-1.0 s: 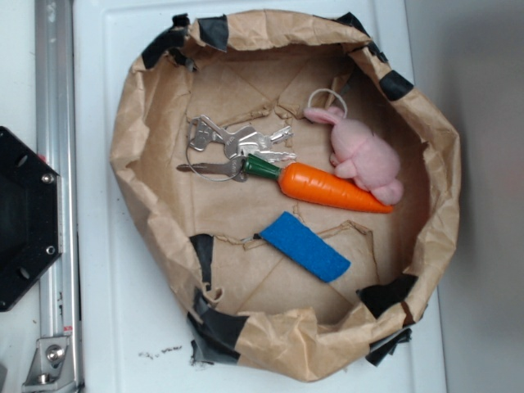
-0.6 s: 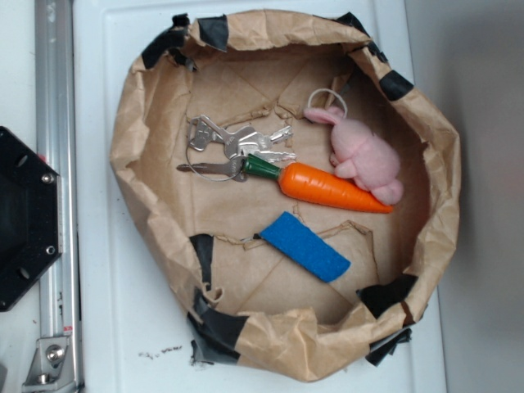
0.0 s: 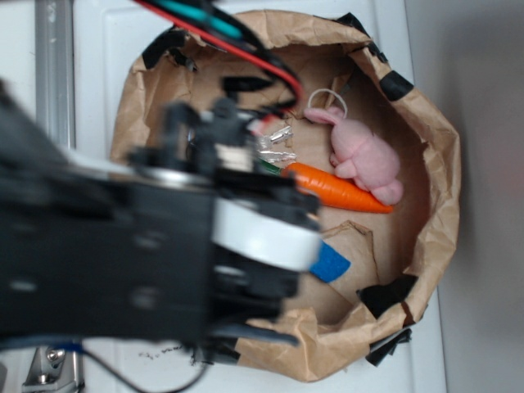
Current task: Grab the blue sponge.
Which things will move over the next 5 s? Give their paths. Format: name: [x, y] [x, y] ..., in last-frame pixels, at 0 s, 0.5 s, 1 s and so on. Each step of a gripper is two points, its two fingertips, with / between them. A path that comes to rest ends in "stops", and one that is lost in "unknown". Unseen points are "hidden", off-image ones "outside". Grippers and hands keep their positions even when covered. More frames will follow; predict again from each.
orange toy carrot: [318, 185] [318, 185] [320, 165] [317, 156] [317, 156] hidden hidden [317, 156] stops
black robot gripper: [225, 135]/[196, 282] [309, 183]/[268, 293] [319, 196]/[282, 288] [308, 227]/[294, 257] [307, 196]/[296, 224] [300, 172]/[291, 201] [292, 177]/[283, 208] [293, 177]/[284, 207] [303, 160]/[294, 190] [317, 152]/[308, 182] [319, 151]/[310, 181]

